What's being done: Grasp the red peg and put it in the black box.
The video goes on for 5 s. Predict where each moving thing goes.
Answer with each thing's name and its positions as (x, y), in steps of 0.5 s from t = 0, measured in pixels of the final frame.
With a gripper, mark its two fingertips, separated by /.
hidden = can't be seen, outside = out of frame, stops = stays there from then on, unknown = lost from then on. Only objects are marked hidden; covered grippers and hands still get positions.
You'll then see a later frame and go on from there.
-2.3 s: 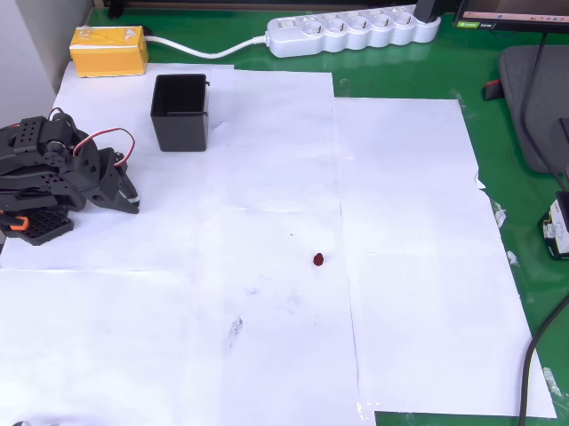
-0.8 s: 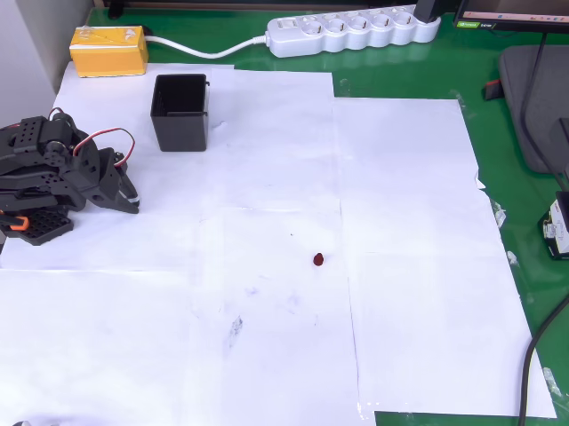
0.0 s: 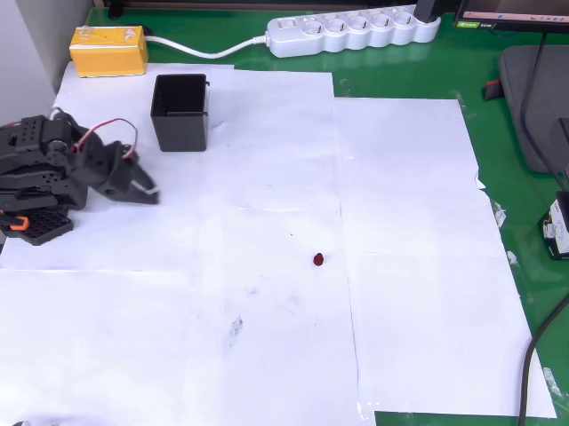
black robot gripper: (157, 202)/(158, 194) (204, 206)/(203, 198) (204, 228)/(204, 220) (228, 240)/(228, 233) (251, 252)/(251, 245) (266, 257)/(267, 235) (279, 259)/(281, 220) (293, 264)/(296, 214) (307, 271)/(311, 221) (318, 272)/(321, 222) (322, 271)/(324, 223)

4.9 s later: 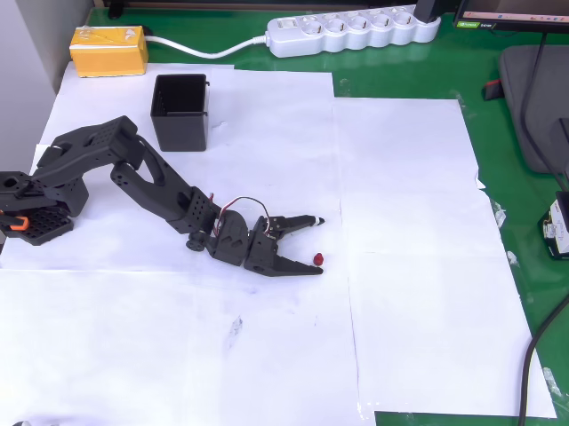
small red peg: (318, 259) (318, 259) (318, 259) (318, 261) (317, 263) (306, 235) (295, 207) (269, 171) (223, 121) (189, 90) (180, 87)
black robot gripper: (322, 271)/(324, 221) (322, 271)/(325, 231) (322, 271)/(327, 241) (322, 271)/(325, 250) (322, 271)/(323, 260) (309, 244)/(311, 232) (295, 217)/(299, 204) (268, 181)/(273, 167) (220, 131)/(225, 118) (184, 99)/(190, 86) (174, 95)/(183, 76)

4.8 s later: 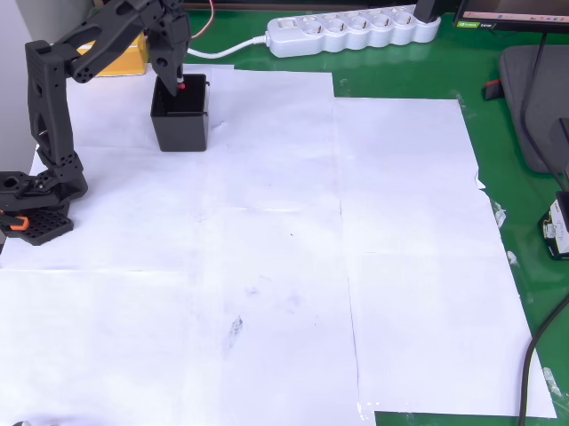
black robot gripper: (174, 95)/(180, 84) (174, 95)/(188, 63) (175, 102)/(182, 87) (171, 141)/(175, 133) (143, 194)/(145, 186) (140, 199)/(142, 191) (138, 206)/(139, 198) stops

